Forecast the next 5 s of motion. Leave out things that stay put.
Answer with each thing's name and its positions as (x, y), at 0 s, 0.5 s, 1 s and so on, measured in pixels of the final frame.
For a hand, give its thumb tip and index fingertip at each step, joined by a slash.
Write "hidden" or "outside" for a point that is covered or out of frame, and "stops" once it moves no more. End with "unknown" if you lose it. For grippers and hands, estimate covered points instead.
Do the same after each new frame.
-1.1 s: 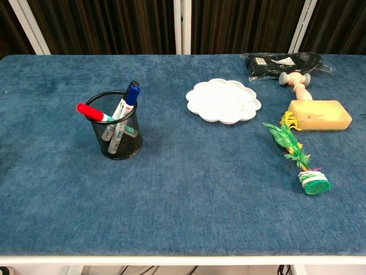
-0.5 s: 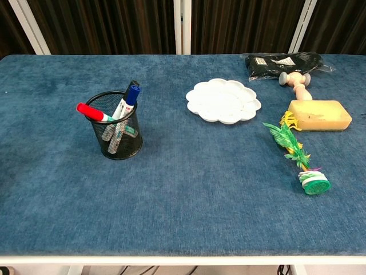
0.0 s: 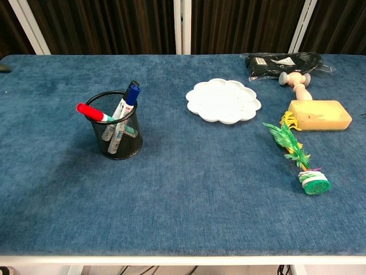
black-capped marker: (120, 111) (120, 111) (120, 111) (120, 111) (120, 111) (120, 111) (120, 109) (121, 95) (111, 60) (69, 30) (55, 74)
five-fingered robot hand: (11, 70)/(37, 9) (109, 72)/(142, 24) (122, 87)/(147, 57) (124, 97)/(141, 80) (126, 96)/(140, 85) (127, 95)/(138, 86) (127, 94)/(136, 85) (126, 76)/(134, 68) (122, 43)/(130, 34) outside (55, 54)/(59, 47)

